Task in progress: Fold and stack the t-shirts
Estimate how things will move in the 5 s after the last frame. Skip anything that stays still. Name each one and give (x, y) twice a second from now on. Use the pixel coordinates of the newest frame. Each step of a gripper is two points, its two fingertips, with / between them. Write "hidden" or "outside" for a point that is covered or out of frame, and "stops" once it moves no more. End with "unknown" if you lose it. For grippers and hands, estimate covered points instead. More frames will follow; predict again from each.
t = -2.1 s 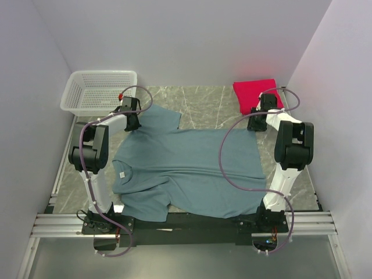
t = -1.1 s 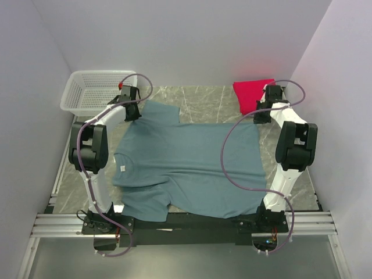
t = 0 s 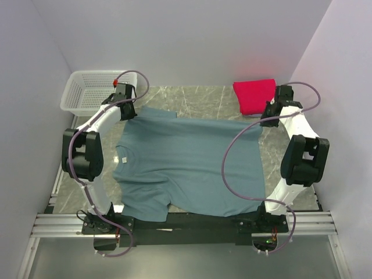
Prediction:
blue-grey t-shirt: (188, 164) (188, 170) (187, 173) (185, 175) (185, 175) (185, 175) (185, 173) (184, 167) stops
robot's left gripper: (129, 117)/(129, 117) (125, 131)/(125, 131) (123, 142)/(123, 142) (122, 146)/(122, 146) (111, 147)/(123, 141) (136, 136)/(145, 133) (141, 143)/(147, 141) (143, 134)/(151, 130) (133, 116)/(144, 113) (137, 118)/(148, 117) (139, 118)/(150, 117)
robot's right gripper: (262, 125)/(262, 125) (264, 138)/(264, 138) (262, 153)/(262, 153) (261, 159)/(261, 159) (258, 153)/(264, 158) (240, 149)/(246, 153) (238, 146)/(242, 149) (242, 134)/(247, 137) (196, 114)/(201, 115) (177, 120)/(182, 121) (170, 120)/(175, 122)

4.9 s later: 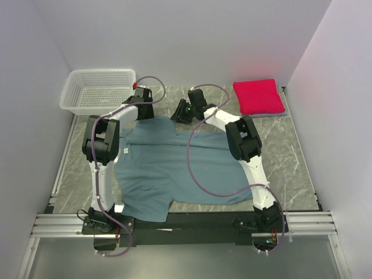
robot's left gripper: (139, 118)/(149, 117) (140, 121)/(150, 119) (130, 113)/(141, 108) (121, 133)/(131, 126) (125, 153)/(136, 146) (135, 145)/(152, 138) (142, 145)/(155, 144) (147, 147)/(150, 147) (139, 157)/(139, 157) (135, 166)/(135, 166) (140, 179)/(140, 179)
robot's right gripper: (171, 120)/(175, 122) (170, 123)/(170, 123) (164, 127)/(164, 127) (155, 156)/(155, 156) (160, 172)/(161, 171) (168, 158)/(177, 152) (204, 154)/(215, 153) (207, 157)/(218, 156) stops

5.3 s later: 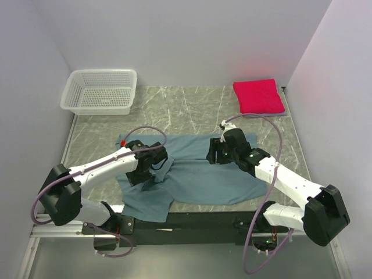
blue-grey t-shirt: (187, 171) (187, 171) (187, 171) (187, 171) (187, 171) (187, 169) (187, 164) (188, 160) stops
robot's left gripper: (134, 185)/(140, 182) (115, 157)/(129, 149) (118, 142)/(130, 136) (119, 140)/(130, 134) (121, 139)/(127, 137) (124, 136)/(124, 136) (126, 131)/(126, 131) (124, 129)/(127, 128) (113, 133)/(124, 127) (122, 162)/(133, 156) (120, 158)/(131, 153)
robot's right gripper: (207, 157)/(218, 156) (239, 144)/(251, 149) (254, 136)/(263, 142) (252, 130)/(261, 134) (251, 137)/(257, 139) (252, 134)/(252, 134) (252, 122)/(252, 122) (252, 116)/(253, 117) (241, 117)/(247, 119) (233, 161)/(240, 164) (257, 159)/(265, 163)

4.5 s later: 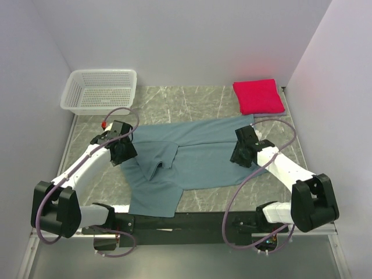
robot's left gripper: (122, 162)/(133, 156) (120, 158)/(131, 153) (118, 156)/(129, 151) (121, 156)/(132, 151) (123, 158)/(132, 154) (122, 171)/(129, 167) (118, 172)/(124, 166) (117, 170)/(124, 165) (117, 168)/(124, 163) (117, 170)/(124, 164) (129, 171)/(138, 165)
robot's right gripper: (233, 161)/(240, 164) (257, 159)/(265, 163) (261, 169)/(269, 172) (266, 180)/(273, 187) (254, 159)/(259, 165) (190, 169)/(196, 168) (157, 204)/(161, 196) (158, 209)/(159, 206) (162, 208)/(162, 208) (171, 216)/(171, 211) (171, 165)/(177, 161)

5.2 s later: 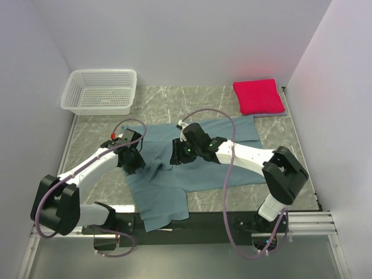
robot's left gripper: (135, 172)/(142, 168) (139, 174)/(146, 171) (141, 178)/(148, 174) (142, 179)/(149, 175) (145, 180)/(150, 178) (146, 181)/(151, 179) (138, 183)/(146, 178) (127, 195)/(137, 189) (128, 195)/(136, 191) (135, 193)/(136, 192) (136, 189)/(136, 189)
robot's right gripper: (171, 162)/(176, 161) (169, 165)/(174, 166) (170, 166)/(170, 166) (175, 164)/(175, 164) (179, 164)/(179, 164) (182, 163)/(182, 163) (184, 164)/(189, 164) (204, 163)/(211, 163) (225, 157)/(232, 158) (240, 154)/(247, 156) (261, 168)/(268, 175)

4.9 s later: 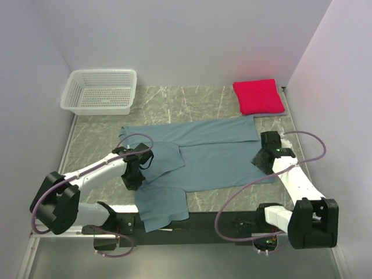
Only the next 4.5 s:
blue-grey t-shirt: (191, 162) (191, 162) (190, 163) (190, 163) (189, 159) (188, 152) stops
robot's left gripper: (136, 189)/(136, 189) (137, 187)/(137, 187) (136, 187)/(136, 187) (133, 187)/(133, 187) (129, 176)/(129, 176) (129, 160)/(129, 160) (129, 159)/(130, 159) (116, 158)/(133, 150) (135, 185)/(148, 181) (143, 193)/(148, 191)
robot's right gripper: (256, 165)/(264, 171) (268, 172)/(274, 180) (267, 176)/(268, 177) (269, 178)/(269, 178) (268, 164)/(268, 164) (267, 155)/(267, 155) (262, 152)/(263, 152) (259, 140)/(266, 146) (237, 152)/(247, 157) (237, 156)/(248, 161)

